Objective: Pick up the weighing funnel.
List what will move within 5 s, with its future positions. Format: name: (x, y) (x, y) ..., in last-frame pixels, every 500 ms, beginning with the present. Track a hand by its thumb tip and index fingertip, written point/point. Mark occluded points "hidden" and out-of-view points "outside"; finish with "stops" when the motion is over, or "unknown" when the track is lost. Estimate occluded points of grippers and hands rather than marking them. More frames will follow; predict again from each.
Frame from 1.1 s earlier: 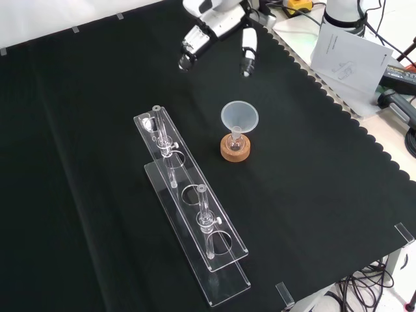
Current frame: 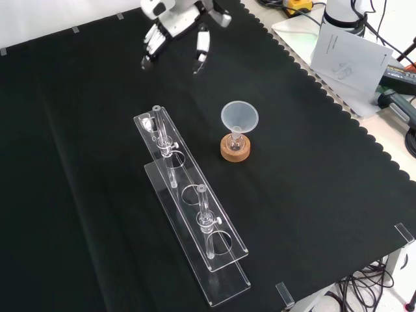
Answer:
white five-fingered robot hand: (194, 73)/(144, 69) (181, 91)/(135, 92) (179, 104)/(134, 109) (177, 111)/(132, 116) (170, 114)/(126, 118) (168, 116)/(125, 122) (166, 117)/(126, 123) (163, 119)/(130, 124) (161, 120)/(132, 125) (161, 118)/(132, 123) (160, 114)/(132, 118)

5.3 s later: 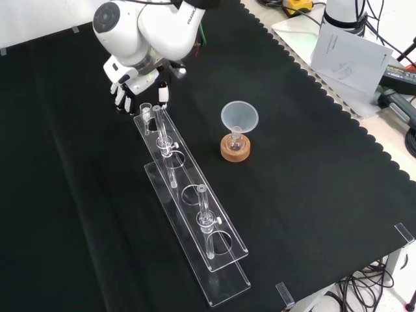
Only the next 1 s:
small glass weighing funnel: (146, 115) (148, 105) (154, 94)
white five-fingered robot hand: (160, 112)/(133, 114) (162, 105)/(135, 103) (167, 96)/(140, 90)

